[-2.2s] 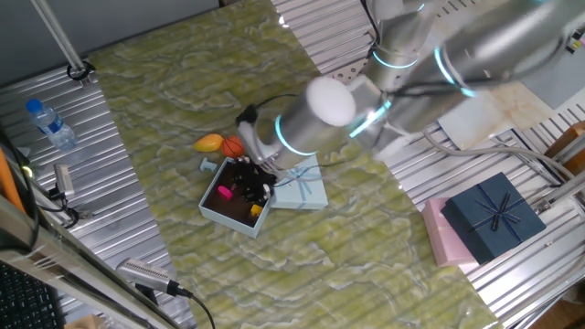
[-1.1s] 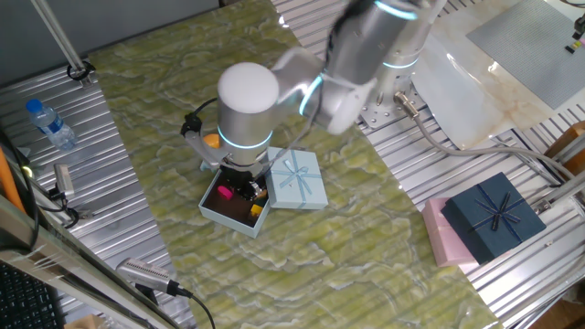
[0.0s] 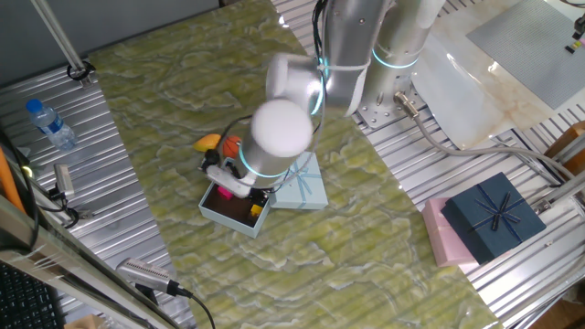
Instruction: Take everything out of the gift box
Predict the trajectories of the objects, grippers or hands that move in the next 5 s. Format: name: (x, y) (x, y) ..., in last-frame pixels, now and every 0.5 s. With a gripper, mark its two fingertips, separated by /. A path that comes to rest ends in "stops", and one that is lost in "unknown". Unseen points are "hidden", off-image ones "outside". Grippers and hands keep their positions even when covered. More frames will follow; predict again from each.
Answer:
gripper: (244, 195)/(237, 191) (243, 193)/(236, 190) (239, 192)/(238, 192) (241, 191)/(241, 191) (245, 180)/(245, 180) (255, 173)/(255, 173) (258, 170)/(258, 170) (252, 170)/(252, 170) (238, 170)/(238, 170) (217, 168)/(217, 168) (190, 163)/(190, 163)

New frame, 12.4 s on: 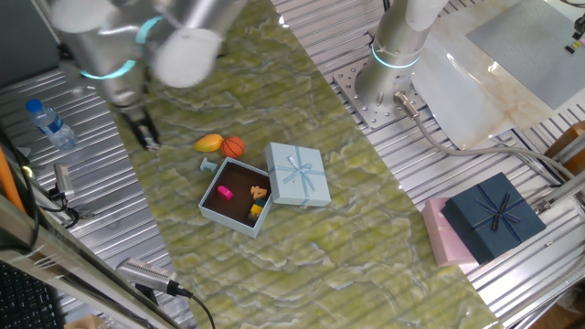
light blue gift box: (237, 197) (237, 197) (246, 202) (259, 210) stops
light blue lid with bow: (298, 175) (298, 175) (301, 177) (307, 180) stops
small pink toy: (225, 192) (225, 192) (234, 196) (248, 201) stops
tan wooden toy: (259, 193) (259, 193) (267, 198) (280, 206) stops
yellow toy block: (256, 211) (256, 211) (263, 216) (274, 225) stops
gripper: (155, 150)/(155, 150) (193, 163)/(193, 163) (230, 177)/(230, 177) (246, 182)/(246, 182) (245, 181)/(245, 181) (247, 170)/(247, 170) (250, 162)/(250, 162) stops

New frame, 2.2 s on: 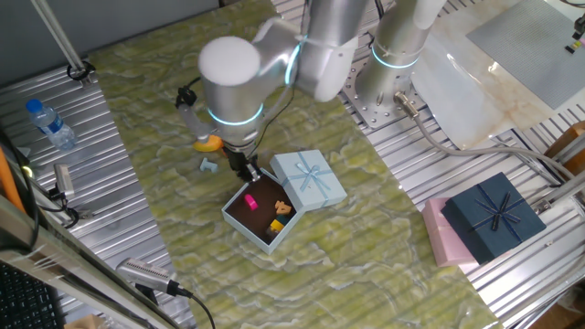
gripper: (245, 179)/(245, 179) (249, 163)/(249, 163) (250, 160)/(250, 160) (250, 161)/(250, 161) (250, 161)/(250, 161) (251, 159)/(251, 159) stops

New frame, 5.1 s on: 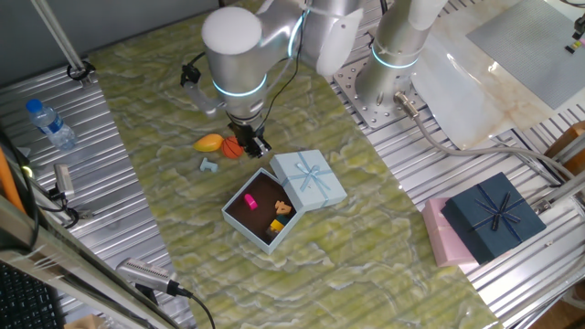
gripper: (252, 156)/(252, 156) (253, 156)/(253, 156) (253, 153)/(253, 153) (251, 151)/(251, 151) (245, 154)/(245, 154) (242, 161)/(239, 158) (245, 172)/(236, 163) (245, 174)/(236, 164) stops

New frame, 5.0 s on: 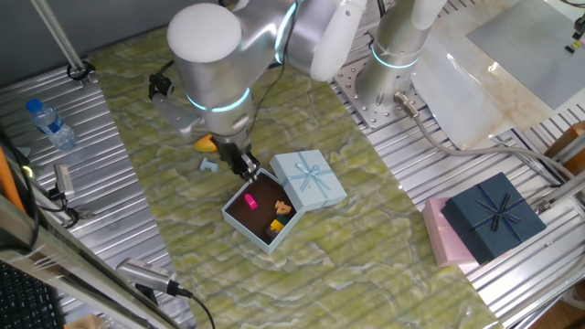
gripper: (245, 177)/(236, 167) (246, 209)/(233, 198) (245, 206)/(235, 197) (243, 204)/(237, 198) (241, 202)/(238, 199) (243, 203)/(237, 198) (245, 205)/(240, 199) (245, 216)/(240, 210) (247, 213)/(241, 207) stops

